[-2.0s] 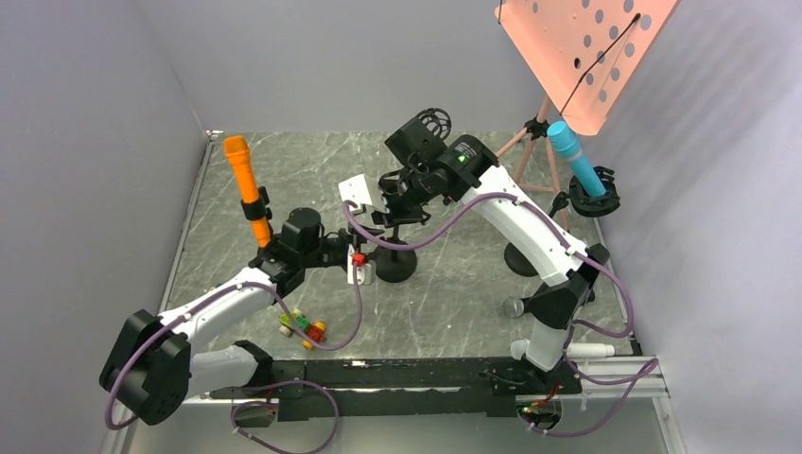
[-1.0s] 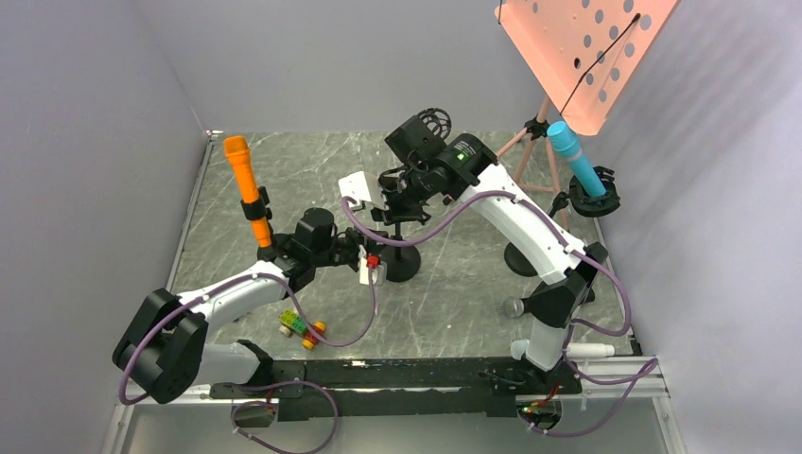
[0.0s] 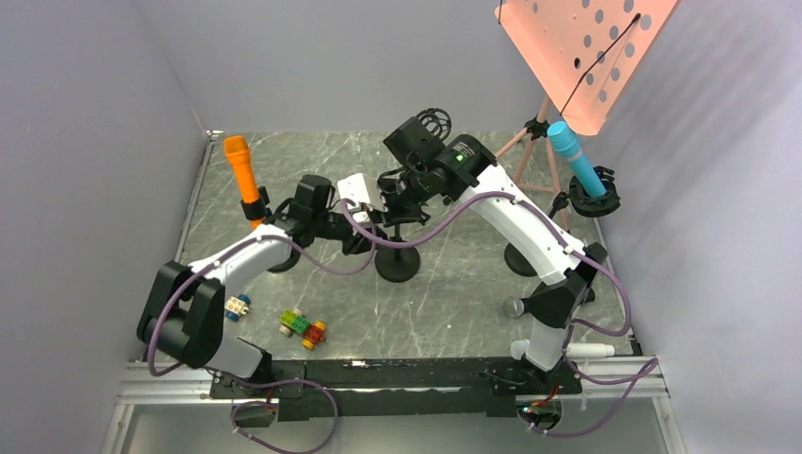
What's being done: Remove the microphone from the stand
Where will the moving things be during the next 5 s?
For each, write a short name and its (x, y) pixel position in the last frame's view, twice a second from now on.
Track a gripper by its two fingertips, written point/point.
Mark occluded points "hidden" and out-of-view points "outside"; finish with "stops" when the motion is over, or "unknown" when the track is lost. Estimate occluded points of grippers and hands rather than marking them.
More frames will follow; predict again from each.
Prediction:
orange microphone: (248, 191) (248, 191) (248, 191) (248, 191) (248, 191) (248, 191) (248, 191) (248, 191) (248, 191) (256, 191) (307, 201)
short black round-base stand: (397, 247) (397, 248) (390, 255) (391, 253) (391, 253) (391, 245) (385, 205) (387, 199) stops
black microphone stand with clip: (269, 233) (269, 233) (269, 233) (269, 233) (269, 233) (269, 233) (269, 233) (269, 233) (269, 233) (274, 235) (320, 249)
robot's left gripper: (386, 240)/(387, 248) (388, 245)/(386, 248) (387, 251)/(381, 254) (365, 220)/(375, 235) (327, 157)/(353, 173) (299, 113)/(332, 135) (265, 111)/(307, 139) (228, 156)/(274, 164) (219, 183)/(261, 181) (251, 194)/(269, 196) (322, 192)/(329, 203)
robot's right gripper: (384, 225)/(382, 218) (385, 228)/(383, 220) (384, 231)/(381, 224) (383, 229)/(381, 221) (382, 229)/(381, 222) (384, 243)/(383, 236) (371, 180)/(373, 174) (362, 162)/(379, 134) (367, 127)/(388, 92) (380, 157)/(401, 128) (390, 185)/(402, 153)

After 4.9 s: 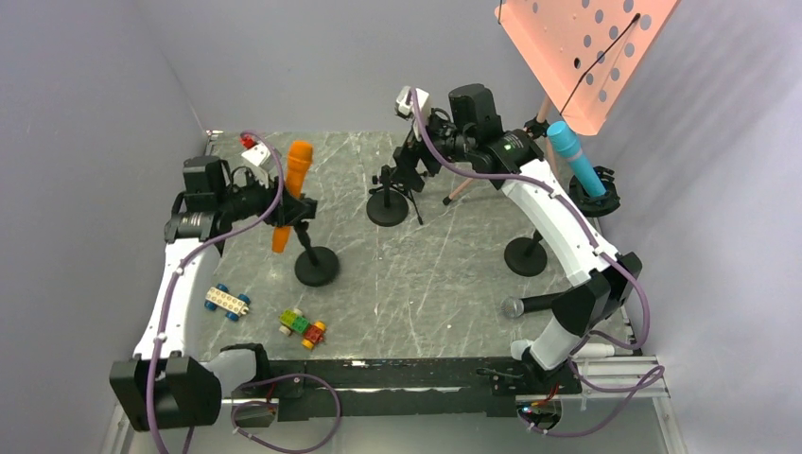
orange microphone: (291, 194) (345, 217) (356, 223) (352, 224) (347, 224) (343, 225) (346, 212) (347, 156) (341, 163) (347, 160) (355, 158)
black microphone stand with clip: (308, 245) (350, 260) (355, 263) (354, 264) (353, 265) (351, 266) (350, 265) (351, 263) (366, 262) stops
robot's left gripper: (297, 197)/(308, 205) (362, 221)/(362, 238) (373, 207)/(375, 243) (378, 189)/(382, 210) (370, 195)/(371, 215) (366, 198)/(366, 219) (365, 196)/(366, 216) (359, 114)/(364, 140) (350, 124)/(355, 149) (357, 116)/(363, 137) (363, 116)/(370, 136)
robot's right gripper: (390, 177)/(406, 146) (406, 243)/(412, 208) (408, 251)/(414, 215) (395, 248)/(398, 211) (367, 253)/(365, 217) (355, 254)/(350, 231) (352, 246)/(350, 237) (354, 244)/(352, 231) (367, 231)/(366, 200) (362, 168)/(363, 142) (343, 165)/(340, 149)

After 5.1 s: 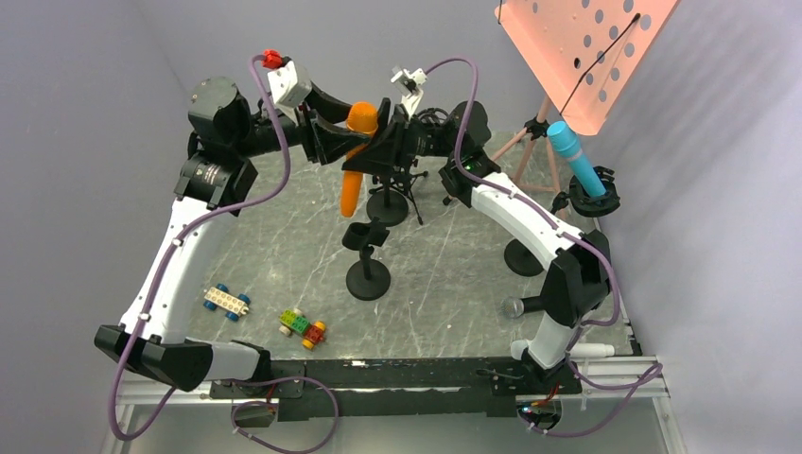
orange microphone: (356, 158) (383, 168) (447, 210) (516, 257) (539, 279) (545, 291) stops
black microphone stand with clip: (367, 262) (367, 262) (367, 262) (367, 262) (367, 262) (367, 262) (366, 260) (347, 239) (328, 197) (336, 179) (336, 179)
black microphone with silver head: (549, 302) (549, 302) (549, 302) (549, 302) (549, 302) (551, 309) (554, 317) stops
robot's left gripper: (363, 115)/(371, 135) (356, 110)/(370, 141) (334, 100)/(352, 135) (337, 101)/(354, 134) (336, 110)/(354, 147) (351, 200)/(358, 232) (364, 220)/(371, 244) (357, 220)/(362, 234) (328, 168)/(338, 179) (326, 138)/(350, 160) (329, 94)/(357, 122)
robot's right gripper: (342, 164)/(339, 151) (361, 172)/(361, 160) (454, 252)/(455, 237) (525, 277)/(526, 264) (538, 285)/(538, 273) (535, 298)/(535, 270) (505, 284)/(504, 251) (482, 266)/(485, 231) (471, 239)/(481, 202) (510, 195)/(542, 169) (566, 165)/(609, 146)

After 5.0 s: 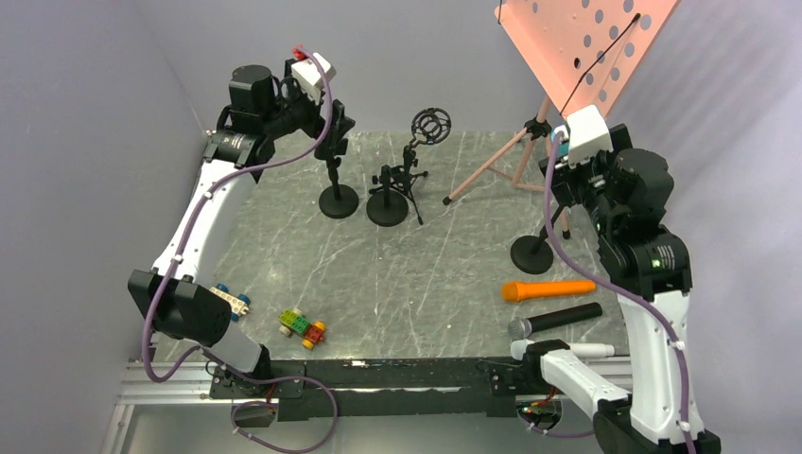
blue microphone: (580, 158) hidden (575, 161) (576, 159) (565, 174) (539, 237) (539, 294) (545, 308) (543, 302) (541, 296) (540, 291)
robot's left gripper: (326, 95)/(355, 122) (341, 99)/(367, 127) (386, 124)/(402, 157) (427, 139)/(435, 177) (428, 138)/(437, 175) (428, 139)/(436, 176) (424, 142)/(432, 180) (424, 144)/(432, 181) (434, 144)/(442, 181) (533, 195)/(535, 229) (560, 179)/(574, 209)
robot's right gripper: (561, 166)/(604, 147) (569, 174)/(604, 154) (577, 167)/(592, 157) (571, 168)/(585, 157) (563, 145)/(579, 132) (517, 251)/(520, 235) (548, 308)/(545, 295) (552, 309)/(548, 296) (556, 306)/(553, 282) (563, 197)/(597, 169) (551, 175)/(585, 155)

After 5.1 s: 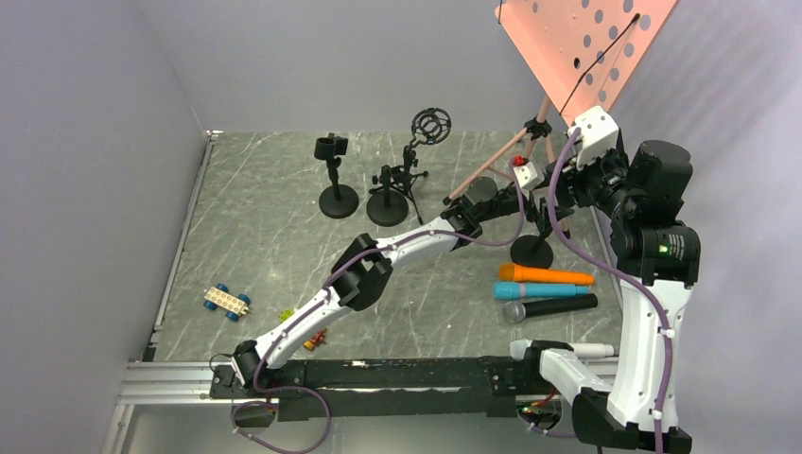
black stand with ring shock mount: (566, 213) (563, 212) (465, 189) (419, 231) (415, 240) (406, 244) (396, 241) stops
robot's left gripper: (560, 184)/(573, 212) (556, 208)/(556, 208) (466, 187)/(466, 188) (418, 232)/(418, 233) (413, 238)/(413, 239) (407, 239)/(407, 239) (392, 235)/(392, 236) (389, 234)/(389, 235) (371, 225)/(377, 254) (371, 233)/(373, 255) (384, 248)/(383, 254)
robot's right gripper: (551, 175)/(585, 156) (547, 178)/(578, 159) (529, 181)/(555, 157) (460, 213)/(469, 181) (416, 237)/(412, 204) (423, 238)/(413, 213) (406, 228)/(400, 211) (396, 230)/(390, 213) (403, 228)/(398, 211) (417, 231)/(411, 216) (415, 226)/(408, 212)

